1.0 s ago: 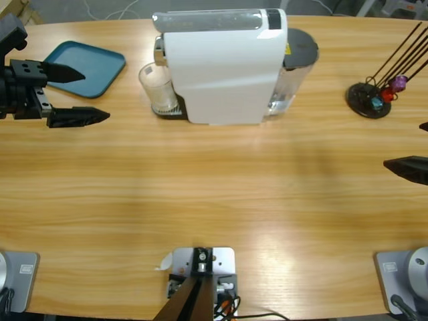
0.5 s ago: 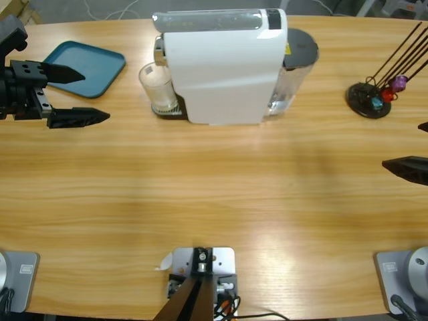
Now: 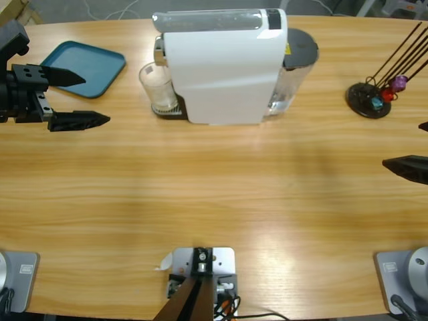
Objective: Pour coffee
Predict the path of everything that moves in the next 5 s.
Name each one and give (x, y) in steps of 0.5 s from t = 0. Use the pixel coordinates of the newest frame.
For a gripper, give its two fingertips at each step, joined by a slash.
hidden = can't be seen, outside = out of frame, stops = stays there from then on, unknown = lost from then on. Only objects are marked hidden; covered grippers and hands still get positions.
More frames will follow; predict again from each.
robot's left gripper: (66, 73)/(88, 112) (65, 74)/(87, 113) (65, 73)/(87, 113) (69, 67)/(92, 107) (88, 65)/(111, 100) (89, 66)/(111, 101) (108, 59)/(124, 95) (123, 50)/(138, 81) (134, 49)/(147, 79) (142, 52)/(154, 81) (154, 72)/(155, 73)

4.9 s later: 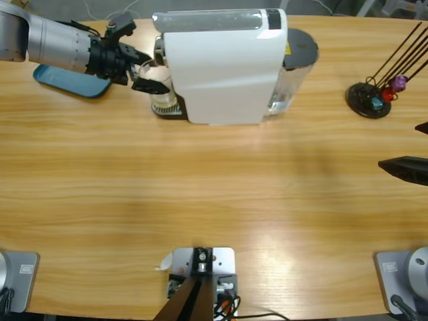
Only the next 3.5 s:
clear glass cup: (158, 84) (157, 84) (144, 78) (99, 62) (63, 51) (69, 57) stops
robot's left gripper: (152, 69)/(152, 71) (154, 72)/(154, 72) (135, 56)/(135, 56) (48, 24)/(48, 24) (52, 42)/(52, 42) (45, 45)/(71, 49) (6, 13)/(38, 20) (6, 97)/(26, 126)

